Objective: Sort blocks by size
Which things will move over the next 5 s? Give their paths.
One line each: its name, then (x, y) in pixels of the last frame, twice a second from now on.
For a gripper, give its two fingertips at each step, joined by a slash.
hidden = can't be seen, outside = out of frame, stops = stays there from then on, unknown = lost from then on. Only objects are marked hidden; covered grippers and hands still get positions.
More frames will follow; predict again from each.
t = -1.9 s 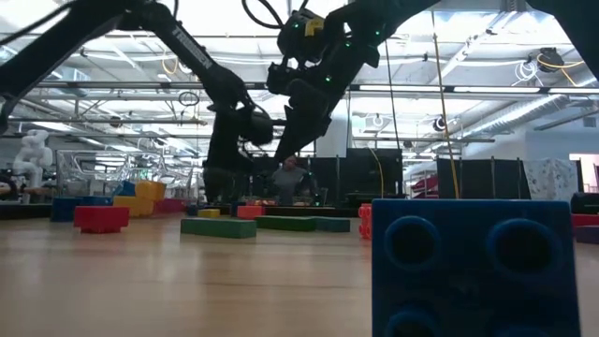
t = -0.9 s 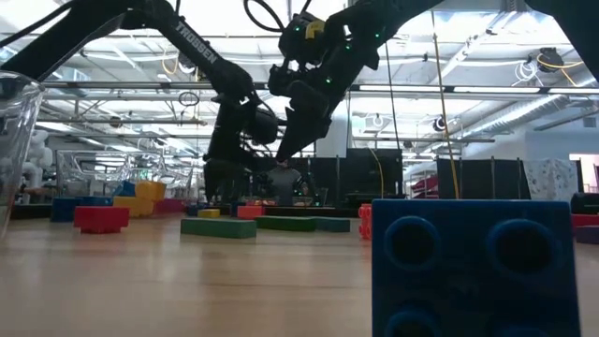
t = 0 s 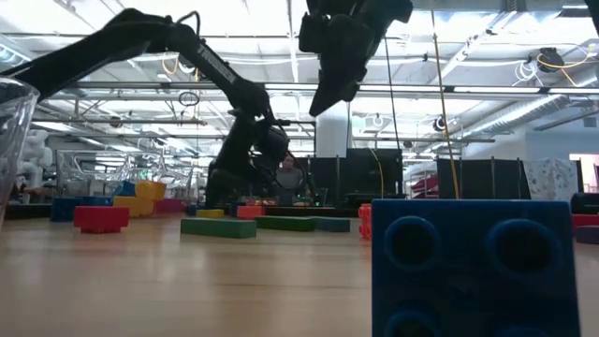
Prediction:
small dark blue block: (193, 210) (193, 210) (193, 210) (193, 210) (193, 210) (194, 209) (195, 209) (196, 209) (205, 201) (211, 136) (183, 73)
robot's left gripper: (204, 203)/(203, 212) (192, 202)/(189, 207) (198, 206)/(196, 209) (204, 208)/(202, 211) (217, 203)/(215, 205) (212, 203)/(207, 206) (206, 205)/(202, 207) (198, 216)/(193, 218) (202, 211)/(201, 213) (218, 143)/(220, 144) (192, 74)/(194, 71)
robot's right gripper: (312, 113)/(312, 114) (316, 114)/(316, 116) (318, 115)/(317, 116) (320, 118)/(319, 119) (320, 118)/(319, 120) (318, 118)/(318, 119) (319, 118)/(319, 119) (319, 118)/(319, 120) (319, 123)/(319, 124) (325, 163)/(325, 163) (315, 161)/(316, 162)

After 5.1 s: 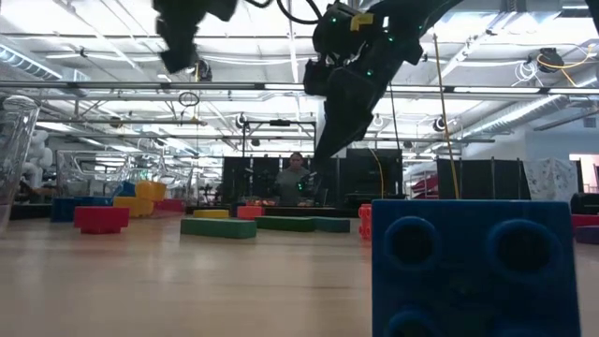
robot's left gripper: (179, 71)/(181, 67) (58, 80)/(58, 78) outside outside outside outside (64, 120)/(68, 126) (59, 176)/(68, 184) (69, 186)/(82, 199) (46, 210)/(60, 222) (61, 216)/(67, 220)
robot's right gripper: (315, 160)/(315, 161) (319, 170)/(319, 171) (316, 168)/(317, 170) (315, 167)/(315, 168) (316, 167)/(316, 169) (316, 168)/(316, 169) (317, 168)/(317, 169) (318, 168)/(317, 169) (318, 169)/(318, 170) (324, 177)/(324, 178) (324, 177)/(323, 178)

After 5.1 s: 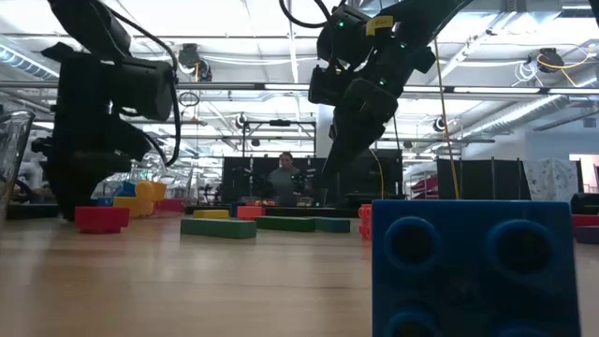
dark blue toy brick: (77, 210) (105, 139) (14, 67) hidden hidden hidden hidden hidden hidden hidden hidden
robot's left gripper: (64, 215)/(69, 219) (89, 146)/(94, 148) outside outside outside outside (51, 96)/(54, 94) (171, 118)/(179, 117) (222, 156)/(233, 156) (240, 175)/(255, 178) (231, 191)/(253, 196)
robot's right gripper: (324, 177)/(324, 178) (325, 178)/(324, 178) (324, 177)/(323, 178) (324, 177)/(324, 178) (324, 177)/(324, 178) (315, 183)/(315, 183) (313, 186)/(313, 187) (313, 186)/(314, 187) (327, 193)/(328, 194) (331, 196)/(332, 196) (341, 200)/(341, 199)

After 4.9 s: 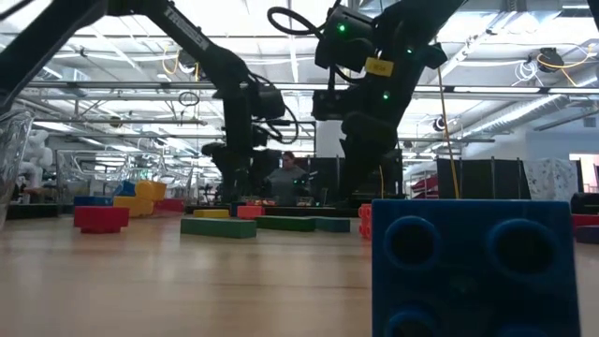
small red block: hidden hidden hidden hidden (239, 198) (233, 139) (169, 58) hidden hidden hidden hidden
robot's left gripper: (231, 187)/(253, 192) (230, 202)/(252, 207) (228, 210)/(249, 217) (233, 212)/(245, 216) (238, 199)/(247, 202) (234, 142)/(242, 144) (182, 67)/(191, 63) (36, 35)/(44, 30) outside outside outside
robot's right gripper: (340, 200)/(341, 199) (341, 200)/(342, 199) (342, 200)/(342, 200) (344, 202)/(344, 201) (360, 225)/(361, 224) (358, 224)/(358, 223) (355, 223)/(355, 222) (339, 215)/(339, 214) (333, 211)/(333, 211) (334, 212)/(335, 211) (339, 216)/(340, 215)

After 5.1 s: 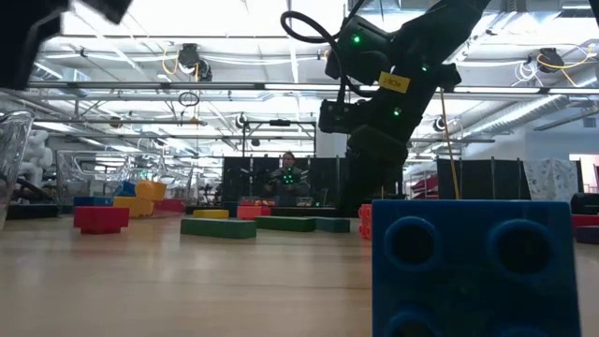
small blue block: (231, 209) (231, 209) (231, 209) (231, 209) (231, 209) (231, 209) (231, 209) (232, 201) (231, 155) (188, 85) (111, 70)
robot's left gripper: (18, 91)/(8, 91) (170, 99)/(165, 103) (228, 138)/(226, 143) (230, 182)/(225, 189) (238, 194)/(232, 202) (236, 196)/(233, 202) (231, 213)/(227, 219) (236, 205)/(236, 207) (230, 157)/(233, 158) (192, 81)/(196, 80) (81, 81)/(81, 80)
robot's right gripper: (340, 216)/(340, 215) (340, 216)/(340, 215) (341, 217)/(341, 216) (343, 218)/(344, 217) (343, 218)/(343, 217) (344, 218)/(344, 217) (347, 219)/(347, 218) (346, 219)/(346, 218) (352, 222)/(352, 221) stops

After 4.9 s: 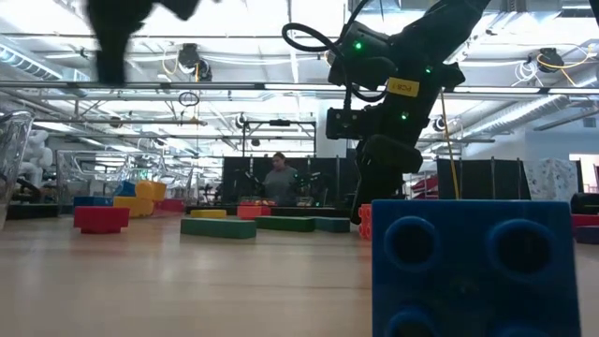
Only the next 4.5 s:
robot's left gripper: (113, 77)/(115, 76) outside outside outside outside (125, 90)/(113, 93) (218, 113)/(226, 118) (261, 131)/(278, 131) (255, 186)/(272, 187) (254, 200)/(271, 201)
robot's right gripper: (353, 223)/(353, 221) (352, 222)/(352, 221) (352, 222)/(352, 221) (352, 222)/(352, 221) (345, 219)/(346, 218) (341, 216)/(340, 215) (345, 219)/(345, 217) (355, 224)/(355, 223) stops

